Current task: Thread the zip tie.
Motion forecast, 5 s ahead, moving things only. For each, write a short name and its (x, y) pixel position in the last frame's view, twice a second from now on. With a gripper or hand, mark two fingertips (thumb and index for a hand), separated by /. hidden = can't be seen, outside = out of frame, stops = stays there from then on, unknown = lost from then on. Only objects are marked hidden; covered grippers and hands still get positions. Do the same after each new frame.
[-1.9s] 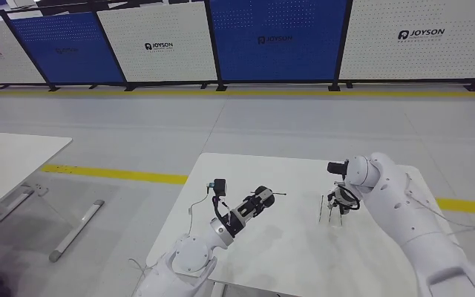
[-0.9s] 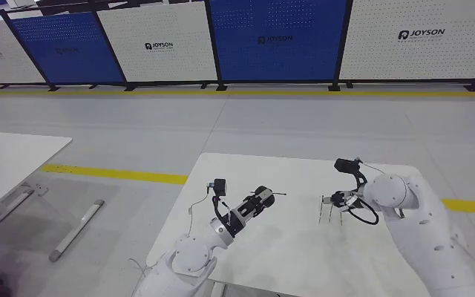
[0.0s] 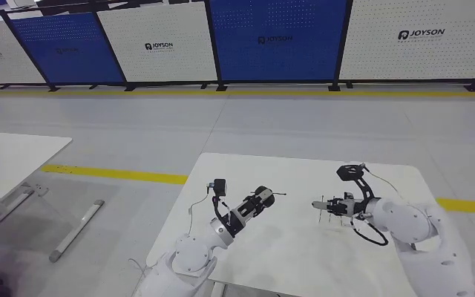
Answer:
robot's right gripper: (312, 204)/(343, 201) (306, 203)/(338, 202) (302, 206)/(331, 204) (302, 203)/(331, 203) (317, 203)/(351, 206) (316, 202)/(351, 205) (314, 198)/(349, 199) (320, 200)/(341, 203) (320, 203)/(337, 205) stops

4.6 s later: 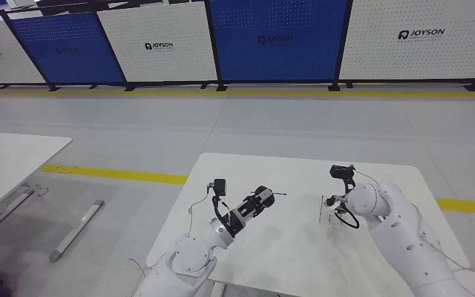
black zip tie: (331, 209) (331, 209) (331, 209) (331, 209) (330, 209) (328, 207) (333, 204) (337, 202) (338, 198) (341, 197) (340, 195)
robot's right gripper: (322, 204)/(338, 206) (323, 205)/(337, 207) (323, 206)/(334, 207) (322, 207)/(332, 208) (327, 207)/(327, 207) (325, 205)/(325, 205) (330, 200)/(331, 200) (335, 198)/(335, 198) (334, 198)/(334, 198) (341, 193)/(341, 193) (341, 193)/(341, 193)

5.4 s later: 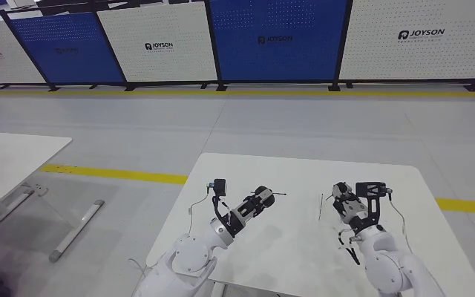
black zip tie: (268, 193) (268, 193) (276, 202) (276, 202) (276, 202) (277, 202) (281, 200) stops
black zip tie: (337, 192) (337, 192) (337, 192) (334, 192) (331, 193) (327, 192) (325, 193) (320, 194) (314, 195) stops
robot's left gripper: (271, 188)/(271, 188) (271, 188)/(271, 188) (280, 198)/(280, 198) (280, 198)/(280, 198) (280, 198)/(280, 198) (280, 198)/(280, 198) (285, 196)/(285, 195) stops
robot's right gripper: (333, 185)/(333, 185) (333, 185)/(333, 185) (333, 185)/(333, 185) (330, 186)/(331, 186) (333, 184)/(333, 184) (324, 185)/(324, 185) (324, 185)/(324, 185) (316, 188)/(316, 188) (311, 189)/(311, 189) (311, 188)/(311, 188) (307, 188)/(307, 188)

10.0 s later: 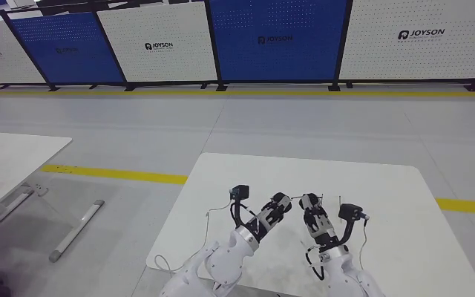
robot's left gripper: (289, 195)/(289, 195) (287, 195)/(288, 194) (284, 197)/(294, 196) (290, 196)/(290, 196) (293, 198)/(294, 197) (292, 197)/(292, 196) (290, 197)/(291, 197) (294, 198)/(295, 198) (295, 197)/(295, 197) (293, 197)/(295, 197) (279, 199)/(299, 196)

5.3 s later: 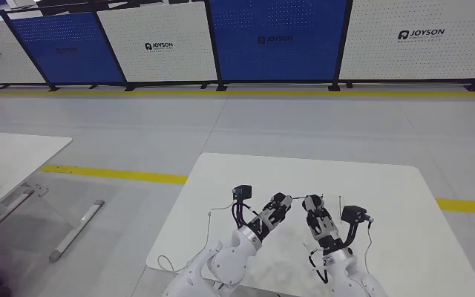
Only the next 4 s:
black zip tie: (306, 198) (302, 194) (300, 191) (298, 189) (297, 189) (301, 191) (304, 194) (306, 196) (308, 198)
robot's left gripper: (287, 196)/(293, 195) (289, 195)/(289, 195) (284, 190)/(284, 190) (283, 189)/(283, 189) (282, 188)/(282, 188) (284, 190)/(285, 190) (288, 193)/(288, 193) (292, 197)/(292, 197) (292, 197)/(292, 196)
robot's right gripper: (305, 195)/(306, 195) (303, 195)/(304, 195) (298, 203)/(323, 203) (301, 203)/(336, 199) (295, 206)/(331, 200) (291, 207)/(325, 201) (287, 203)/(309, 199) (286, 202)/(304, 197) (288, 200)/(302, 196)

